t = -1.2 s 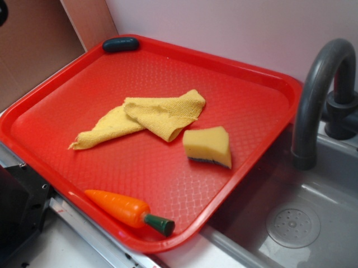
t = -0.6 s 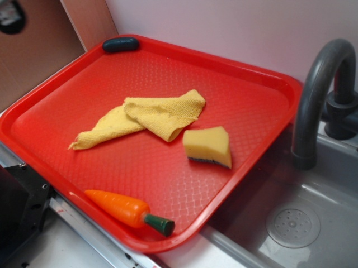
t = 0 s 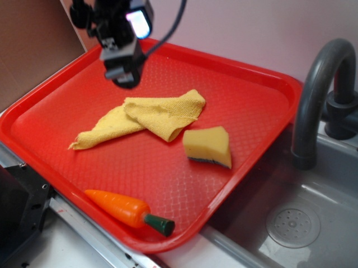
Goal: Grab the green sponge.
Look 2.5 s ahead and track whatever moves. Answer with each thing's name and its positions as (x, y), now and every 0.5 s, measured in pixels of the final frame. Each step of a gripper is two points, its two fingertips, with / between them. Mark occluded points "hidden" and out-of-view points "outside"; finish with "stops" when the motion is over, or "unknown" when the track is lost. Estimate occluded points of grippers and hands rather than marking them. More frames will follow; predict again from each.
yellow sponge with dark green scouring pad: (208, 147) (208, 147) (208, 147) (208, 148) (174, 108) (131, 57)
robot's right gripper: (148, 41)/(139, 76) (192, 91)/(177, 130) (206, 124)/(199, 162) (223, 150)/(215, 187) (212, 153)/(208, 177) (161, 74)/(171, 91)

